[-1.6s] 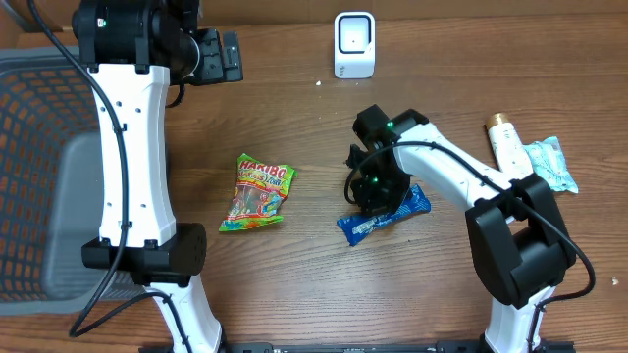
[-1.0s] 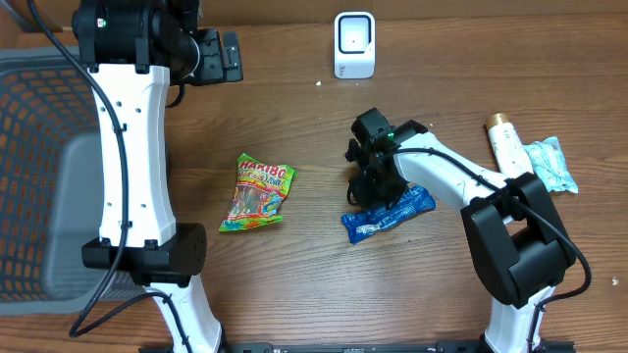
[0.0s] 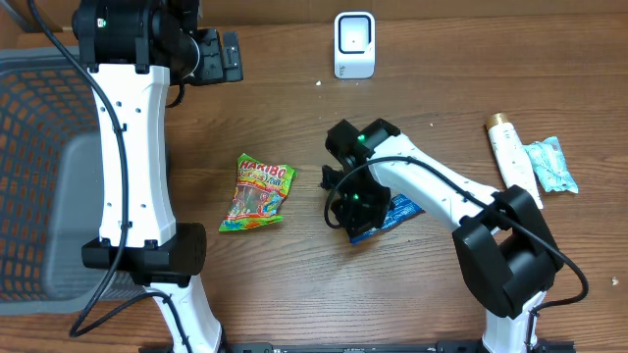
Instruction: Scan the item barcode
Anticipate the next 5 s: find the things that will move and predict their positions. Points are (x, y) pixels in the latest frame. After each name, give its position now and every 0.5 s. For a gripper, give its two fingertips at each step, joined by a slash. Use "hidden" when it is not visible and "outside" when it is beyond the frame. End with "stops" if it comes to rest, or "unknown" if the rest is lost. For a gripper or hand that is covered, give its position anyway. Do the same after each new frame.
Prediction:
blue snack packet: (387, 215) (392, 207) (396, 199) (401, 191) (401, 192) (401, 192) (408, 198) stops
robot's right gripper: (354, 239)/(354, 239) (364, 245)/(364, 245) (362, 168)/(362, 168) (389, 134)/(406, 132) (391, 153)/(391, 153) (394, 158)/(394, 158) (400, 166)/(401, 166) (399, 138)/(429, 143) (416, 163)/(448, 173) (415, 188)/(439, 202) (408, 184)/(420, 191)

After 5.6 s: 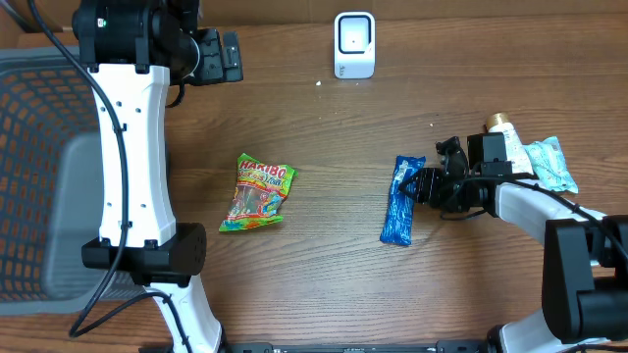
blue snack packet: (401, 200) (393, 201) (388, 206) (386, 171) (374, 127) (368, 112) (371, 125) (377, 149) hidden hidden hidden
robot's right gripper: (400, 190)/(416, 195) (391, 199)/(398, 201) (391, 203)/(391, 203) (387, 160)/(387, 160) (378, 125)/(378, 125) (379, 116)/(379, 116) (377, 111)/(377, 111) (374, 146)/(374, 146) (398, 131)/(398, 131) (407, 85)/(407, 85) (392, 35)/(392, 35)

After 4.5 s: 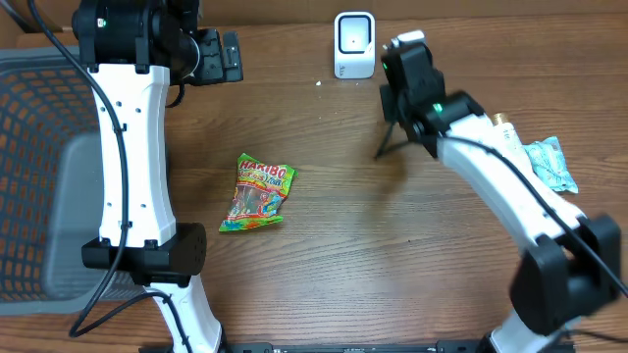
blue snack packet: hidden hidden hidden (371, 27) (372, 30) (378, 32) (379, 45) (418, 104) (458, 147) (479, 165) (493, 176)
robot's right gripper: (407, 85)/(407, 85) (392, 35)/(392, 35) (382, 12)/(382, 12) (376, 8)/(376, 8) (378, 22)/(378, 22) (384, 25)/(384, 25) (385, 45)/(385, 45) (411, 93)/(411, 93) (487, 157)/(488, 157) (456, 137)/(498, 141) (326, 134)/(356, 138)

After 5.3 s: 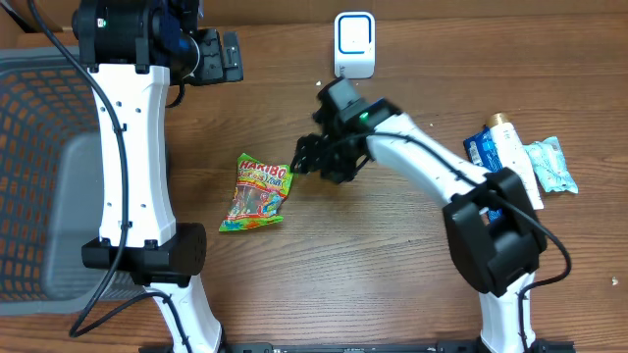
green Haribo candy bag: (258, 194) (258, 194) (253, 195) (283, 195) (303, 184) (299, 184) (310, 179) (355, 169) (400, 159) (378, 171) (355, 183)
robot's right gripper: (291, 172)/(318, 177) (264, 204)/(288, 207) (263, 219)/(270, 219) (308, 211)/(308, 211) (320, 173)/(345, 181) (291, 188)/(320, 195) (300, 193)/(301, 193) (366, 171)/(366, 171) (413, 169)/(413, 169) (345, 187)/(364, 174) (317, 221)/(341, 197)

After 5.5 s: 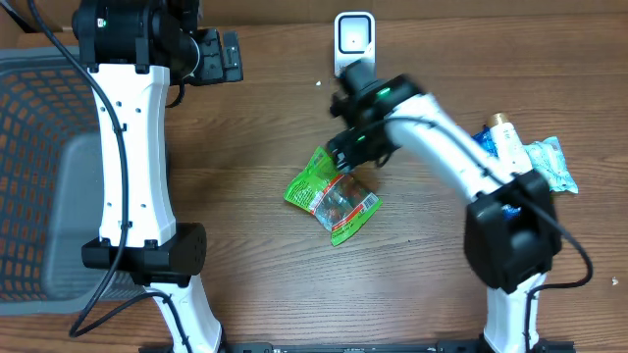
green Haribo candy bag: (333, 195) (333, 195) (333, 194) (339, 177) (346, 156) (353, 134) (356, 139) (361, 146) (363, 148) (358, 154) (352, 163)
robot's right gripper: (338, 167)/(369, 151) (337, 184)/(356, 168) (339, 187)/(350, 178) (355, 158)/(356, 158) (346, 134)/(382, 147) (355, 101)/(388, 88) (341, 105)/(359, 97) (375, 136)/(398, 135) (364, 148)/(396, 144) (366, 161)/(384, 156) (366, 165)/(368, 165)

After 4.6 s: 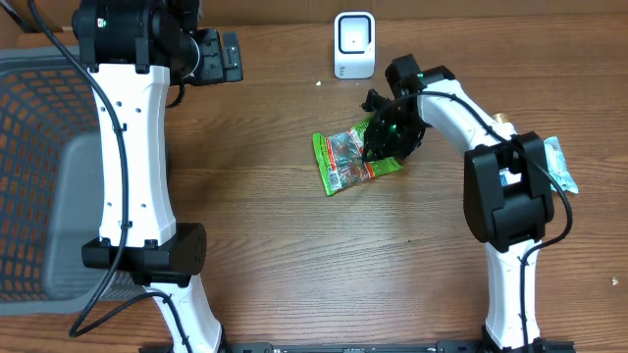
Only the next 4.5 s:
green Haribo candy bag: (356, 156) (351, 165) (371, 133) (395, 91) (389, 61) (380, 9) (375, 7) (371, 4) (351, 7) (341, 5)
robot's right gripper: (366, 160)/(378, 158) (365, 169)/(366, 169) (379, 139)/(380, 140) (412, 102)/(412, 103) (391, 73)/(391, 73) (398, 8)/(398, 8) outside outside (365, 7)/(365, 7) (355, 1)/(355, 1)

